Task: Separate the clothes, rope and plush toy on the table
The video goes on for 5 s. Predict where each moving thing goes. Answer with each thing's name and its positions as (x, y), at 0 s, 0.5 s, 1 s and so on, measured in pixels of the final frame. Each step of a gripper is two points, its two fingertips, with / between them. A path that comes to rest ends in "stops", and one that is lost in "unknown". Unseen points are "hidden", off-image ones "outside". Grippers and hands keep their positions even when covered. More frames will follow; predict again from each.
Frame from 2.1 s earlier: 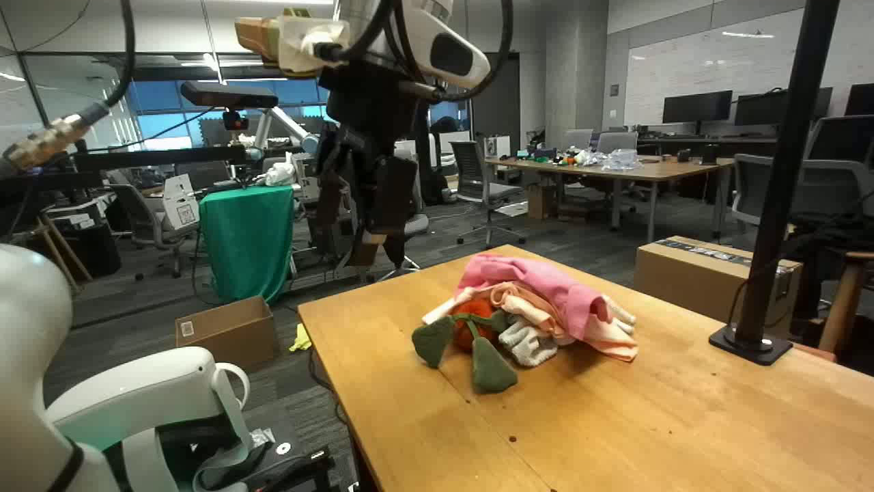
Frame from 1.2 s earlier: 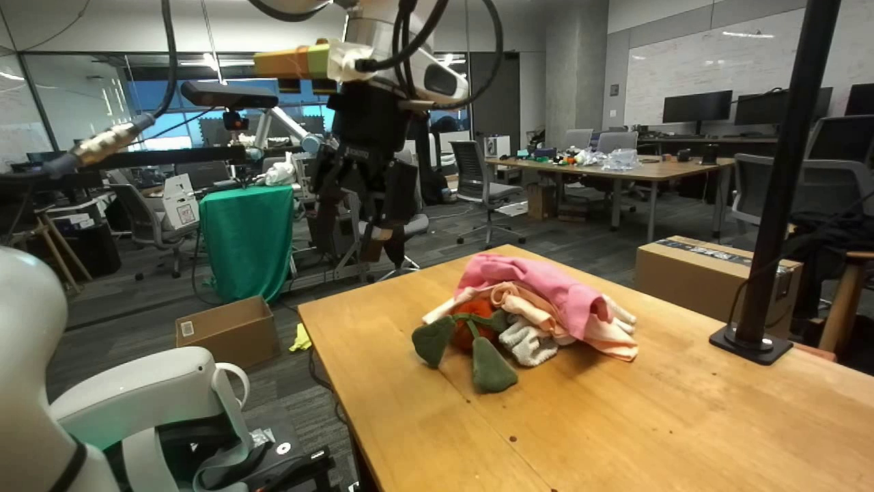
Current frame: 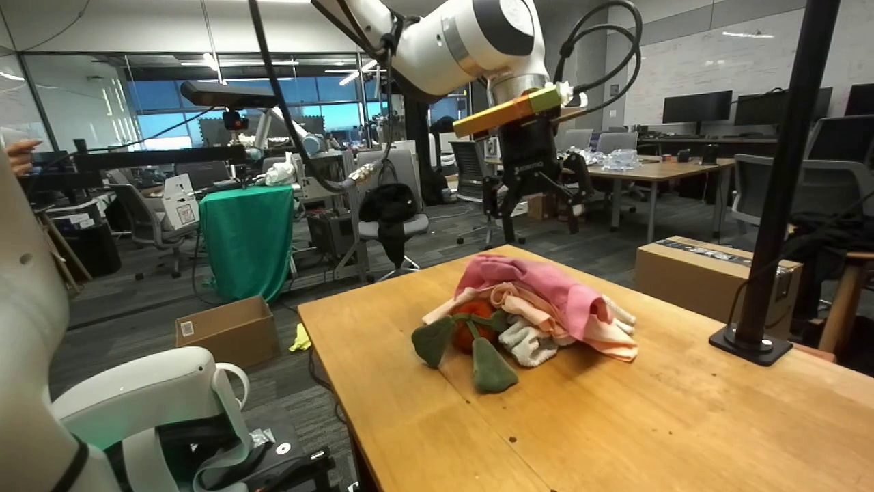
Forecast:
pink cloth: (538, 290) (538, 290) (538, 290) (539, 292) (541, 294) (541, 294) (538, 292) (539, 273) (553, 242) (600, 216) (671, 244)
gripper: (574, 233)/(514, 242) (597, 257)/(534, 263) (631, 276)/(566, 284) (645, 299)/(581, 307) (619, 306)/(558, 308) (612, 310)/(560, 311) (595, 318)/(579, 318) (592, 309)/(588, 309) (604, 213)/(600, 214) (595, 114)/(591, 116) (700, 84)/(692, 87)

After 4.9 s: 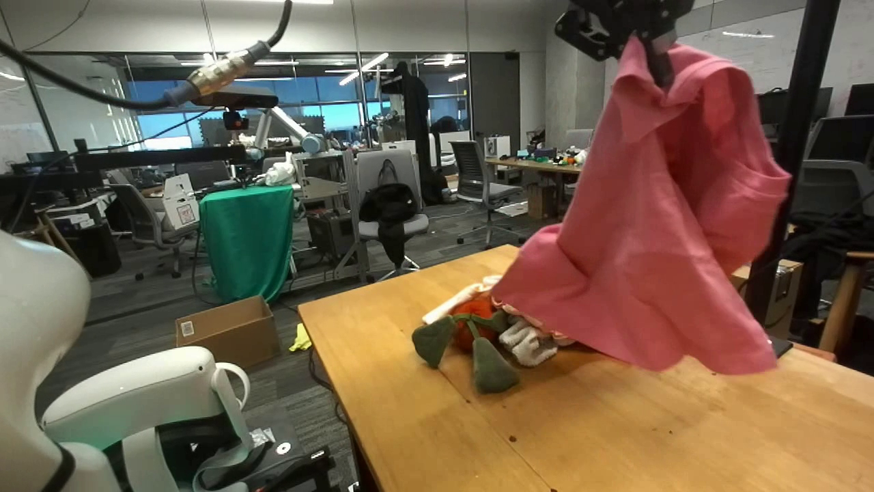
pink cloth: (653, 225) (781, 362) (817, 469) hidden hidden hidden hidden hidden hidden hidden hidden
gripper: (673, 84)/(666, 86) outside outside outside outside (626, 242)/(589, 233) (537, 271)/(502, 256) (527, 294)/(482, 282) (550, 298)/(498, 294) (558, 291)/(506, 287) (557, 304)/(507, 296)

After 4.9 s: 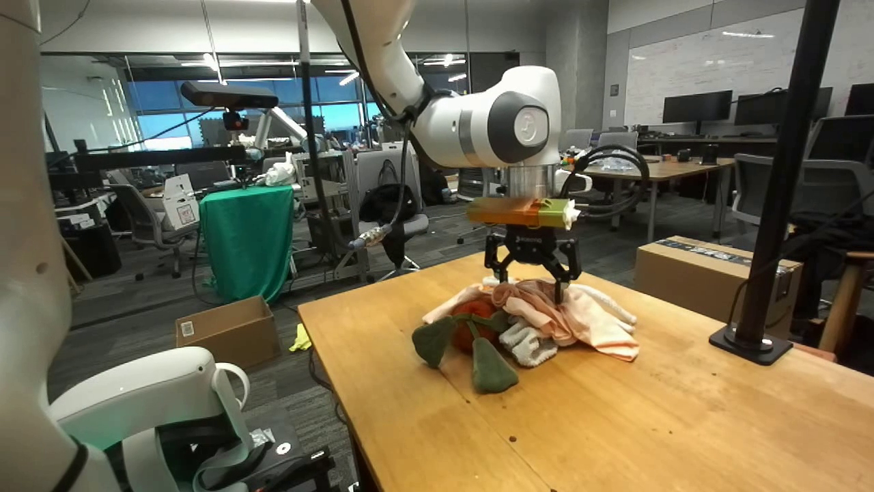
peach cloth: (549, 310) (550, 313) (552, 313) (554, 301) (565, 250) (578, 199) (583, 186) (583, 186) (582, 187) (595, 184) (687, 209)
white rope: (571, 306) (571, 306) (571, 306) (575, 298) (593, 264) (602, 232) (598, 251) (591, 284) (584, 316) (579, 338) (579, 338)
off-white towel: (531, 332) (531, 332) (533, 333) (540, 332) (554, 328) stops
gripper: (557, 302)/(507, 294) (554, 313)/(507, 304) (541, 313)/(521, 309) (546, 289)/(534, 287) (569, 224)/(556, 225) (576, 161)/(563, 165) (567, 146)/(554, 153) (482, 160)/(471, 168) (510, 149)/(498, 157) (575, 131)/(563, 138) (667, 166)/(652, 170)

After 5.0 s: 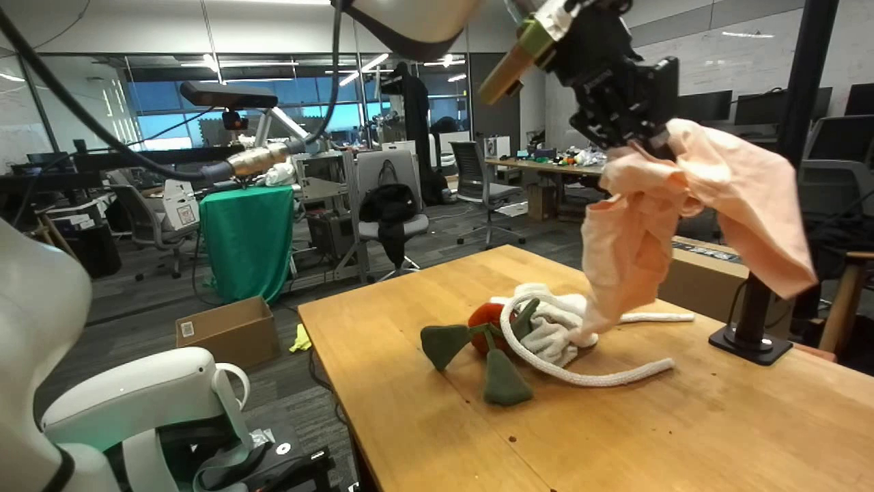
peach cloth: (687, 209) (794, 274) (804, 315) (778, 405) stops
gripper: (667, 166)/(652, 170) (835, 219)/(811, 221) (838, 253)/(813, 252) (776, 265)/(716, 260) (673, 249)/(606, 243) (549, 261)/(496, 248) (505, 289)/(457, 275) (507, 310)/(467, 294) (507, 319)/(473, 302) (515, 314)/(484, 302) (507, 319)/(484, 305)

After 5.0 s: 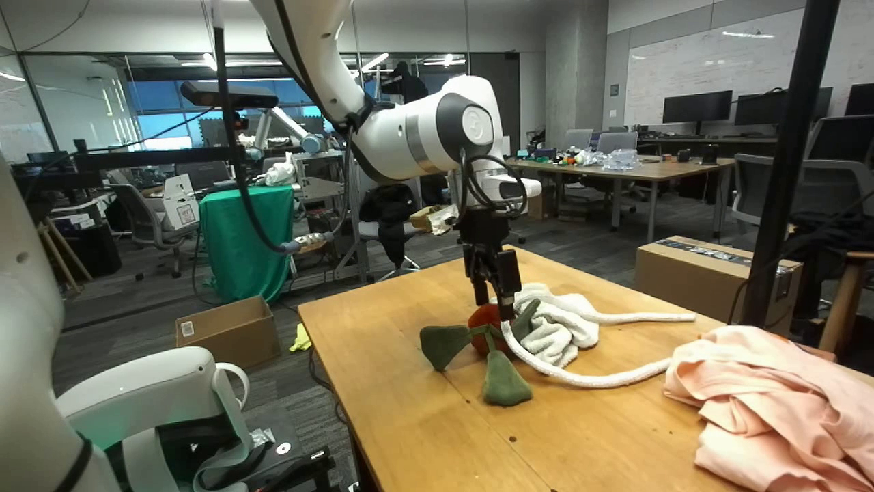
red plush radish with green leaves: (483, 348) (483, 348) (482, 352) (481, 355) (482, 354) (484, 347) (468, 325) (448, 306) (427, 295) (412, 291) (401, 282)
white rope: (579, 338) (579, 338) (579, 338) (579, 339) (579, 340) (577, 339) (564, 340) (556, 342) stops
gripper: (507, 319)/(484, 305) (496, 314)/(483, 294) (488, 325)/(483, 301) (482, 334)/(483, 309) (483, 338)/(484, 324) (479, 331)/(479, 326) (456, 303)/(455, 297) (431, 282)/(428, 275) (411, 276)/(408, 268) (399, 274)/(394, 267) (387, 268)/(381, 263)

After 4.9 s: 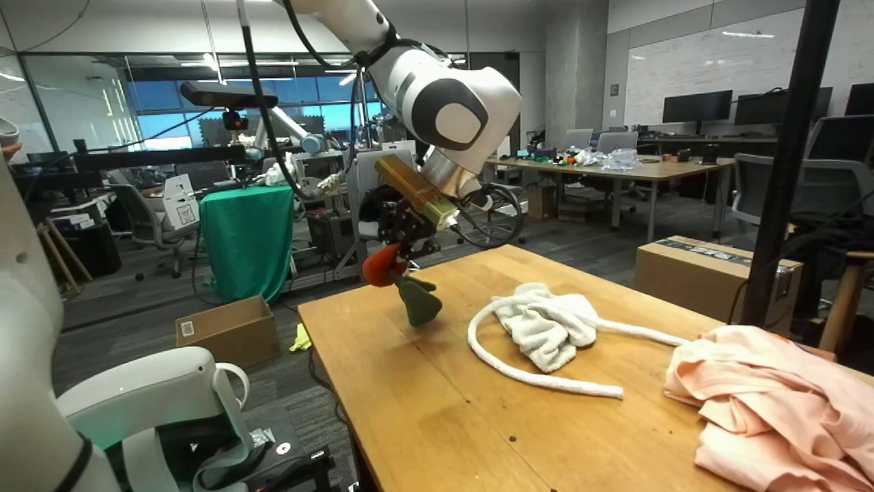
red plush radish with green leaves: (403, 283) (393, 278) (384, 277) (375, 275) (374, 275) (384, 282) (380, 295) stops
gripper: (389, 269)/(383, 264) (379, 263)/(373, 258) (369, 263)/(364, 259) (363, 261)/(357, 256) (362, 262)/(357, 257) (376, 272)/(359, 259) (392, 272)/(357, 247) (437, 269)/(396, 256) (488, 271)/(444, 272) (527, 286)/(483, 295) (557, 294)/(511, 305)

